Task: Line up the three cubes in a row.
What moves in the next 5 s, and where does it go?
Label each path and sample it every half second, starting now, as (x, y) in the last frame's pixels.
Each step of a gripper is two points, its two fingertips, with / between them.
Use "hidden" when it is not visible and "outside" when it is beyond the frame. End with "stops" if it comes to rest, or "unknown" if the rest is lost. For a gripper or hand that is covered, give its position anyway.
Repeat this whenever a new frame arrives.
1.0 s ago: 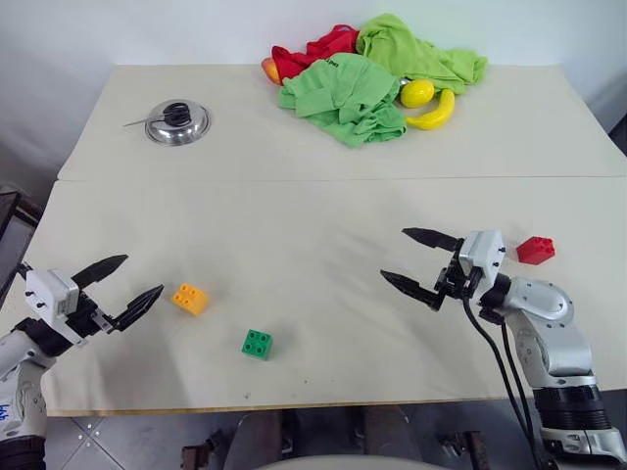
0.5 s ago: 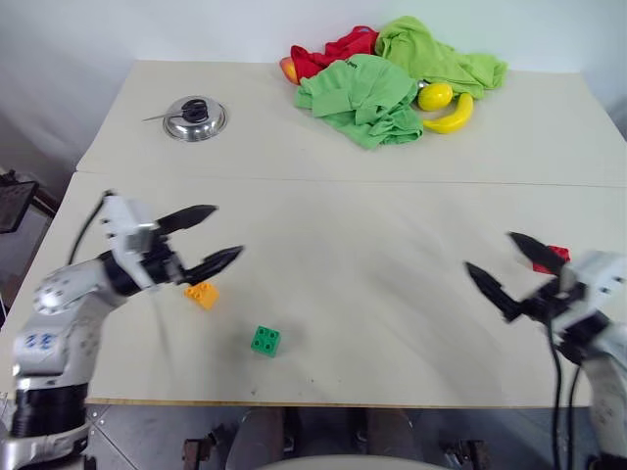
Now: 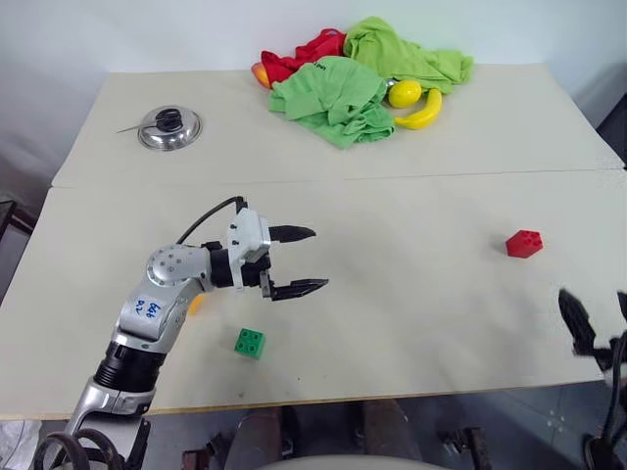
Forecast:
red toy cube: (524, 244) (543, 252) (541, 251) (539, 251) (538, 251) (539, 251) (468, 255) (411, 270) (415, 261) stops
left gripper: (316, 234)/(329, 281) (322, 239)/(331, 289) (318, 238)/(328, 288) (314, 238)/(325, 288) (313, 238)/(324, 289) (315, 240)/(324, 292) (308, 237)/(317, 288) (303, 237)/(310, 288) (294, 235)/(303, 285) (251, 216)/(265, 269) (215, 258)/(225, 315)
right gripper: (618, 291)/(561, 288) (558, 245)/(514, 243) (558, 242)/(516, 240) (558, 239)/(518, 238) (563, 237)/(522, 236) (549, 248)/(519, 250) (469, 247)/(455, 264) (408, 259)/(405, 284) (410, 251)/(409, 274) (412, 221)/(416, 270) (411, 253)/(411, 306)

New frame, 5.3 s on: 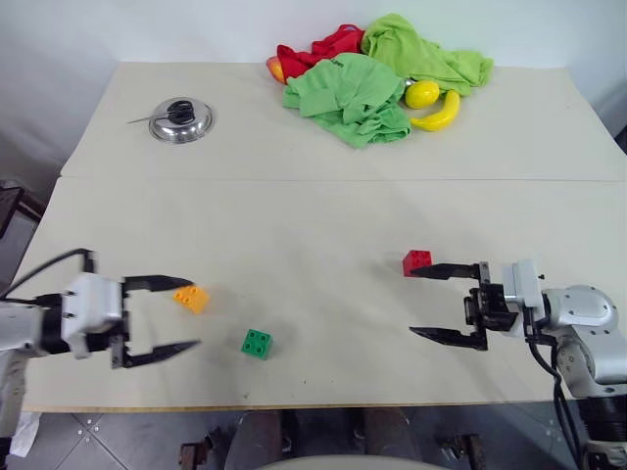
green toy cube: (257, 344) (274, 315) (301, 276) (337, 257) (346, 256) (355, 256) stops
orange toy cube: (191, 298) (191, 297) (197, 293) (197, 293) (195, 294) (193, 295) (192, 295) (190, 296) (191, 296) (240, 269) (286, 252)
left gripper: (194, 283)/(201, 342) (259, 281)/(256, 329) (301, 258)/(300, 289) (339, 241)/(337, 269) (338, 231)/(335, 268) (338, 220)/(333, 266) (174, 259)/(189, 298) (137, 287)/(168, 318) (179, 290)/(206, 307) (241, 263)/(253, 280) (289, 245)/(294, 266)
right gripper: (409, 271)/(409, 328) (432, 284)/(427, 338) (455, 287)/(443, 338) (471, 276)/(451, 324) (467, 268)/(444, 314) (462, 259)/(438, 304) (391, 260)/(381, 316) (369, 267)/(367, 327) (380, 267)/(376, 324) (411, 268)/(399, 322) (433, 274)/(414, 324)

